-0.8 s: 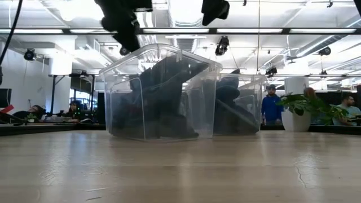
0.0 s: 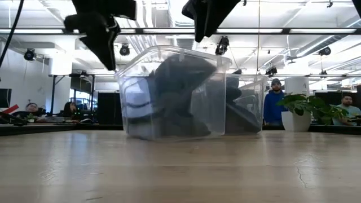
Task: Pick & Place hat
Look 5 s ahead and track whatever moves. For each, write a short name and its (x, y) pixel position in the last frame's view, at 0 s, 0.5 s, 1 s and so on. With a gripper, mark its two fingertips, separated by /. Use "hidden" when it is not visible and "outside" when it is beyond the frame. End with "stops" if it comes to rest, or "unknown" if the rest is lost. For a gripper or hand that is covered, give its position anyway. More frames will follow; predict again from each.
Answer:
robot's left gripper: (113, 67)/(111, 68) (105, 70)/(104, 71) (110, 63)/(108, 64) (81, 54)/(78, 55) (72, 45)/(70, 46) (103, 62)/(104, 60) (97, 74)/(94, 75) (107, 63)/(105, 65) (99, 62)/(95, 65) (106, 60)/(103, 62) (110, 47)/(107, 48)
robot's right gripper: (215, 32)/(204, 38) (213, 35)/(201, 42) (199, 39)/(187, 46) (158, 44)/(154, 49) (133, 47)/(133, 47) (178, 43)/(174, 46) outside/(157, 2) outside (167, 3)/(164, 16) (163, 29)/(165, 38) (177, 58)/(181, 64)

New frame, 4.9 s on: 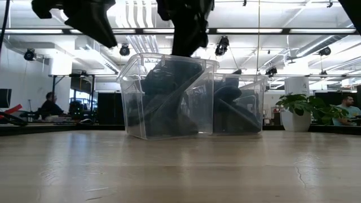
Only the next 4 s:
clear plastic bin holding dark hats: (168, 96) (168, 96) (168, 96) (164, 97) (162, 100) (169, 104) stops
clear plastic bin holding dark hats: (231, 104) (231, 104) (231, 104) (232, 104) (235, 104) (239, 104) stops
robot's left gripper: (116, 44)/(113, 46) (88, 40)/(85, 41) (80, 56)/(80, 55) (72, 61)/(72, 59) (63, 62)/(63, 61) (75, 55)/(75, 52) (80, 18)/(79, 12) outside outside
robot's right gripper: (174, 56)/(178, 62) (199, 43)/(196, 47) (196, 49)/(187, 51) (155, 70)/(155, 71) (151, 75)/(152, 76) (165, 65)/(166, 66) (211, 19)/(209, 23) outside outside

